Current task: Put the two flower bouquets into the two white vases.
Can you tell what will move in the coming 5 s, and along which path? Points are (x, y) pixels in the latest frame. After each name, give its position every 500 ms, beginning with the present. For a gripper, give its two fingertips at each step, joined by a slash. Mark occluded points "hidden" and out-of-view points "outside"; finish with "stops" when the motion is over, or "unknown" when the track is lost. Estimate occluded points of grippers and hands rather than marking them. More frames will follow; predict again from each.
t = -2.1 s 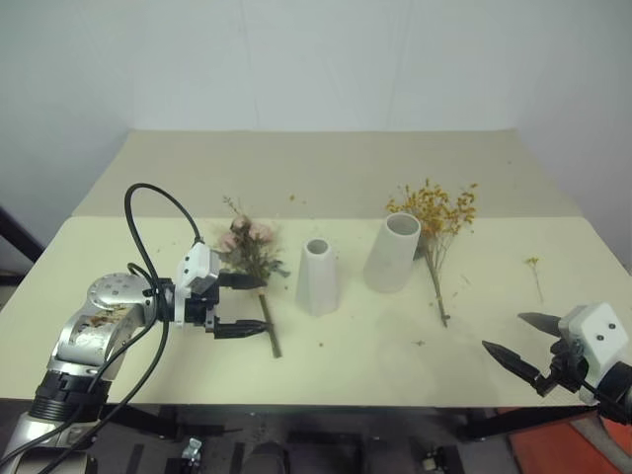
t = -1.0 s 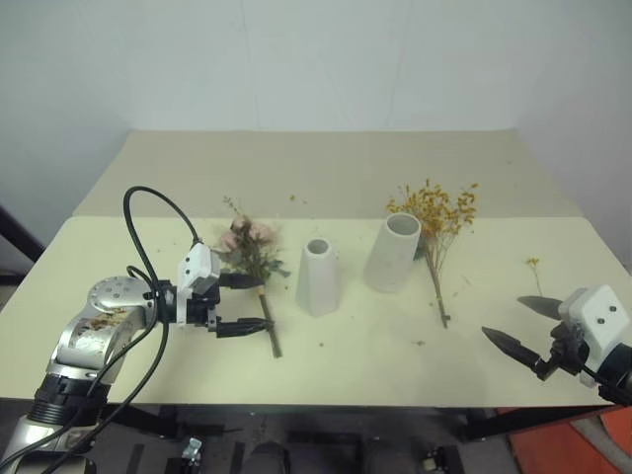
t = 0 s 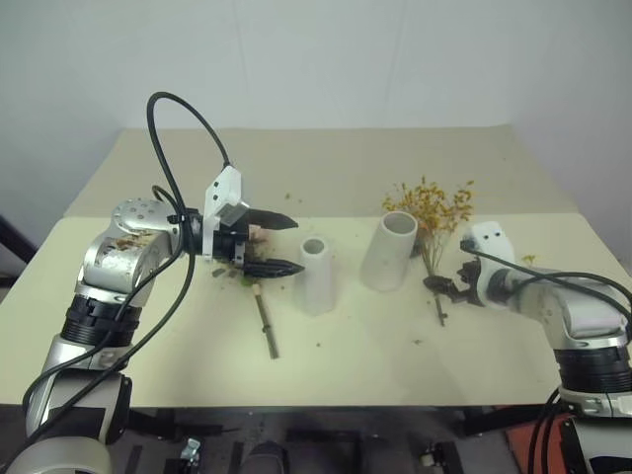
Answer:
yellow flower bouquet: (433, 235) (421, 230) (468, 164) (520, 77) (470, 66) (447, 74) (436, 105) (429, 124) (411, 168) (404, 175) (402, 176)
left gripper: (299, 225)/(305, 268) (298, 232)/(303, 273) (293, 233)/(299, 273) (288, 229)/(295, 270) (285, 226)/(293, 268) (283, 225)/(292, 267) (282, 226)/(291, 267) (282, 226)/(291, 267) (282, 226)/(291, 267) (274, 231)/(284, 269) (252, 253)/(267, 281)
right gripper: (424, 281)/(458, 270) (420, 279)/(438, 269) (445, 224)/(458, 220) (471, 151)/(481, 153) (424, 142)/(434, 144) (402, 153)/(411, 155) (394, 187)/(403, 189) (387, 196)/(401, 195) (393, 219)/(425, 202) (408, 247)/(444, 219) (419, 277)/(444, 239)

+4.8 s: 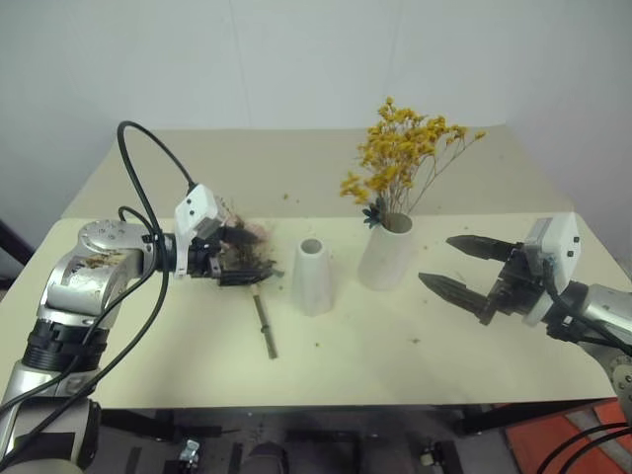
pink rose bouquet: (253, 267) (253, 267) (253, 267) (255, 266) (249, 227) (244, 164) (275, 70) (311, 49) (337, 70) (344, 96) (340, 114)
left gripper: (262, 240)/(274, 274) (237, 272)/(257, 292) (259, 277)/(275, 301) (261, 287)/(271, 295) (248, 257)/(256, 263) (240, 211)/(247, 215) (282, 137)/(289, 140) (318, 123)/(326, 128) (337, 154)/(344, 160) (338, 182)/(346, 188) (335, 197)/(343, 204)
right gripper: (418, 275)/(445, 240) (421, 279)/(442, 238) (419, 282)/(439, 241) (417, 284)/(439, 242) (417, 289)/(437, 246) (419, 295)/(435, 250) (417, 299)/(434, 252) (416, 301)/(435, 257) stops

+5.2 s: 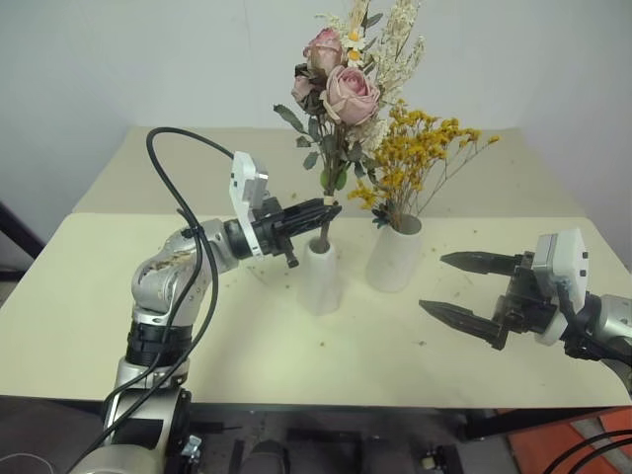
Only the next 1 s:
pink rose bouquet: (340, 119) (319, 138) (317, 152)
left gripper: (335, 201)/(343, 208) (317, 206)/(337, 223) (303, 216)/(323, 245)

